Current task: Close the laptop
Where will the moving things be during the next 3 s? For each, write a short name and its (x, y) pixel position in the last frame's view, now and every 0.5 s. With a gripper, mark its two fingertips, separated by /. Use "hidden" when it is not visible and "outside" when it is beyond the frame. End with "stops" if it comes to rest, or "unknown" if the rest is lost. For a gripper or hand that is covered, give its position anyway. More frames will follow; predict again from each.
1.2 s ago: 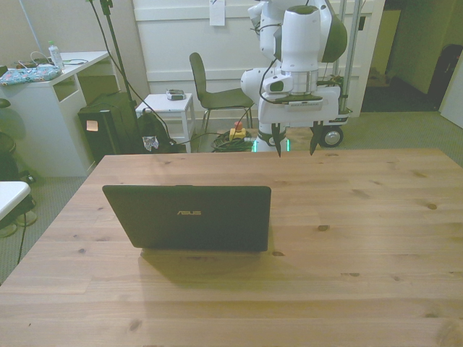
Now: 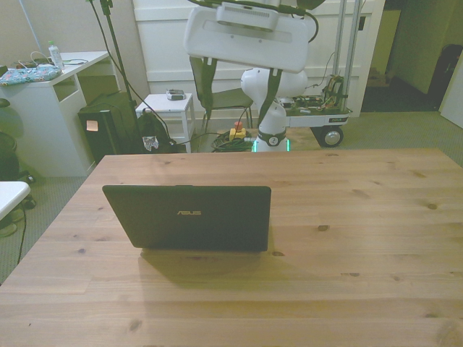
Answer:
black ASUS laptop: (193, 218) (193, 218) (193, 218) (193, 218) (193, 217) (194, 213) (200, 202)
robot gripper: (208, 120)/(260, 121) (163, 162)/(215, 168) (169, 213)/(221, 220) (178, 216)/(217, 220) (193, 213)/(210, 215) (219, 187)/(223, 187) (218, 171)/(221, 171)

